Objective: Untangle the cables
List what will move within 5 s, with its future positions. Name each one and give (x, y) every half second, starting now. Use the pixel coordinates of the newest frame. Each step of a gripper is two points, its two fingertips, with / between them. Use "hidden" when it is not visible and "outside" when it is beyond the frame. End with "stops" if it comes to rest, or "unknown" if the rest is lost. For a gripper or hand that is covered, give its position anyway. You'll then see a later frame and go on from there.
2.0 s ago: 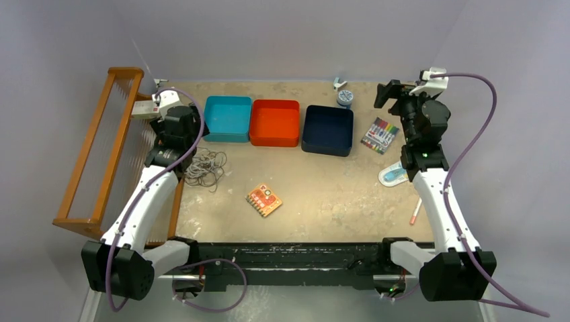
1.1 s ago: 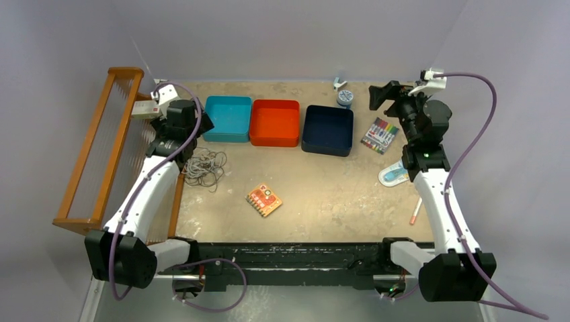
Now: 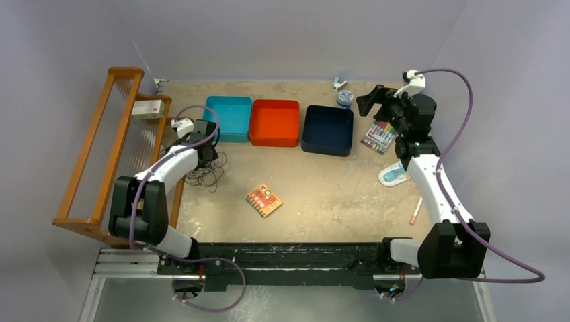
white cable: (204, 166) (205, 168) (208, 170) (211, 167) (244, 159) (294, 176) stops
white cable: (203, 168) (204, 169) (207, 171) (209, 168) (243, 160) (291, 178) stops
tangle of dark cables: (206, 169) (208, 172) (210, 172) (212, 170) (245, 163) (296, 178) stops
robot's left gripper: (180, 171)/(204, 159) (193, 173)/(210, 164) (203, 167)/(204, 166) (202, 159)/(204, 158) (237, 146)/(239, 146) (292, 166)/(294, 167) (289, 161)/(300, 165) (264, 145)/(276, 146) stops
robot's right gripper: (359, 98)/(382, 100) (356, 100)/(379, 102) (357, 99)/(379, 101) (362, 92)/(386, 95) (367, 91)/(391, 94) (369, 93)/(392, 98) (365, 107)/(388, 113) (339, 125)/(361, 124) (315, 151)/(331, 148) (311, 162)/(322, 158) (309, 167)/(317, 164)

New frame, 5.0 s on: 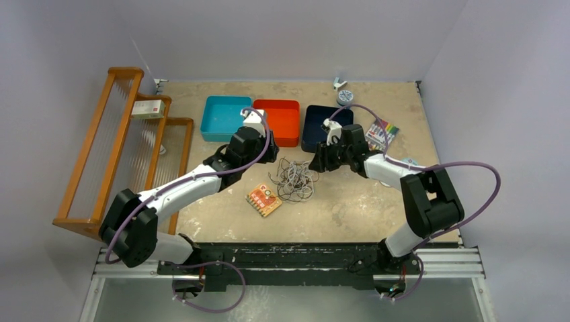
white cable: (297, 179) (297, 178) (297, 173) (299, 166) (300, 165) (301, 163) (303, 160) (307, 152) (311, 145) (318, 133) (324, 115)
white cable: (293, 181) (293, 181) (293, 180) (293, 180) (293, 180) (293, 180) (295, 182) (301, 182) (305, 182) stops
tangle of dark cables: (295, 181) (295, 181) (294, 181) (293, 181) (293, 181) (293, 182) (295, 183) (301, 184) (306, 185) stops
robot's left gripper: (267, 147)/(278, 148) (267, 148)/(278, 149) (268, 136)/(282, 137) (273, 140)/(286, 145) (290, 151)/(306, 163) (304, 147)/(317, 158) (306, 159)/(312, 164) (304, 165)/(309, 170) (303, 167)/(309, 172) (303, 168)/(308, 172) (301, 171)/(306, 175)
robot's right gripper: (309, 167)/(316, 164) (309, 163)/(312, 162) (311, 151)/(311, 151) (311, 142)/(311, 142) (310, 140)/(310, 140) (308, 139)/(308, 139) (309, 133)/(309, 133) (315, 117)/(315, 117) (318, 107)/(318, 107) (331, 81)/(331, 81) (359, 55)/(359, 55)

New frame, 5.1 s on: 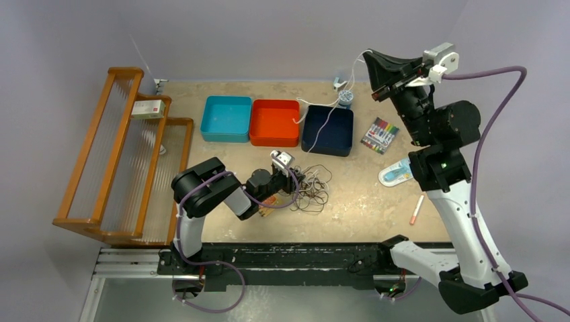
white cable: (326, 109) (348, 93) (360, 76) (367, 64) (376, 59) (388, 61) (411, 66) (437, 76) (415, 79) (364, 68) (359, 64)
robot's left gripper: (301, 171)/(306, 175) (300, 173)/(305, 177) (300, 174)/(304, 177) (301, 175)/(303, 177) (302, 174)/(304, 176) (295, 177)/(300, 181) (293, 178)/(297, 181) (292, 178)/(295, 180) (288, 168)/(300, 176) (278, 160)/(295, 168) (272, 161)/(291, 167)
robot's right gripper: (367, 48)/(367, 48) (396, 24)/(396, 24) outside outside outside outside outside outside outside outside outside

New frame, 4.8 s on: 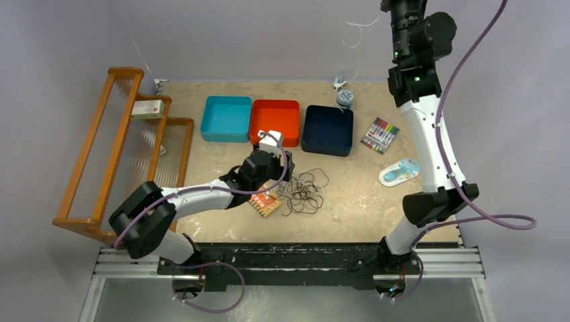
white cable: (360, 49) (356, 76) (348, 84) (337, 104) (332, 115) (332, 124) (328, 130) stops
robot's left gripper: (275, 159)/(293, 165) (271, 163)/(290, 168) (269, 162)/(288, 167) (265, 158)/(288, 163) (262, 160)/(285, 165) (259, 158)/(282, 162) (260, 160)/(283, 164) (261, 162)/(283, 166) (262, 162)/(284, 167) (271, 167)/(291, 173) (283, 171)/(302, 177)
robot's right gripper: outside outside outside (358, 26)/(358, 26) (348, 52)/(348, 52) (341, 80)/(341, 80) (330, 102)/(330, 102) (324, 106)/(332, 105) (331, 104)/(341, 103) (330, 131)/(339, 130) (325, 155)/(335, 154)

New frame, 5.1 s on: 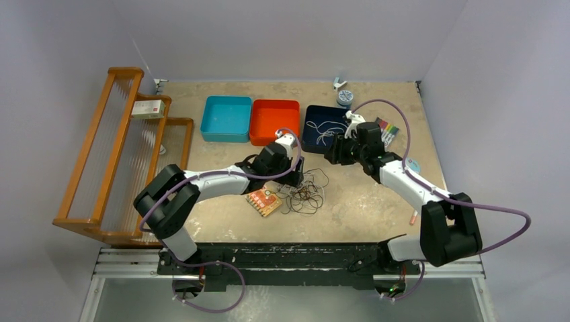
white cable: (297, 186) (297, 186) (294, 188) (292, 188) (291, 186) (291, 185) (291, 184) (293, 178) (297, 162) (302, 144) (313, 127)
tangle of dark cables: (303, 191) (303, 191) (299, 193) (297, 192) (294, 190) (293, 189) (293, 189) (293, 186) (295, 180) (294, 175) (293, 172)
robot's left gripper: (283, 171)/(303, 178) (290, 174)/(294, 175) (281, 181)/(282, 181) (281, 177)/(282, 178) (282, 169)/(283, 169) (283, 169)/(284, 170) (283, 170)/(284, 170) (277, 167)/(282, 169) (274, 168)/(283, 171) stops
robot's right gripper: (325, 155)/(335, 155) (323, 156)/(331, 155) (305, 163)/(312, 160) (297, 160)/(304, 156) (295, 164)/(304, 156) (293, 163)/(301, 155) (294, 160)/(297, 157) (301, 146)/(301, 146) (309, 129)/(309, 129) (313, 108)/(313, 108) (334, 86)/(334, 86)

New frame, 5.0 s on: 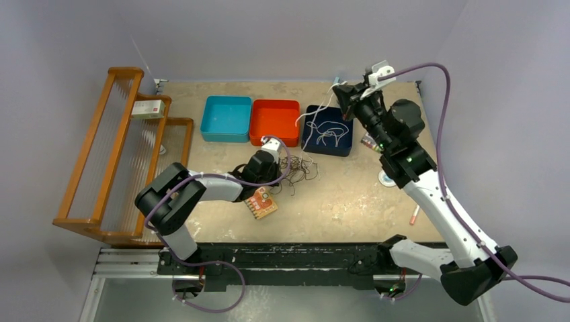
white cable: (313, 125) (339, 109) (386, 104) (431, 91) (374, 79) (337, 86) (343, 98) (339, 109) (332, 121) (327, 128) (324, 131)
tangle of dark cables: (293, 172) (292, 169) (292, 168) (291, 170) (293, 177) (297, 186) stops
robot's left gripper: (279, 174)/(280, 174) (280, 172)/(281, 173) (274, 169)/(275, 169) (269, 167)/(270, 167) (276, 179)/(277, 179) (277, 188)/(278, 188) stops
robot's right gripper: (336, 85)/(336, 85) (374, 63)/(374, 63) (451, 62)/(451, 62) (473, 65)/(473, 65) (405, 47)/(405, 47) (374, 30)/(374, 30) (365, 49)/(365, 49) (358, 72)/(358, 72) (348, 97)/(348, 97) (343, 121)/(343, 121) (339, 126)/(343, 126)

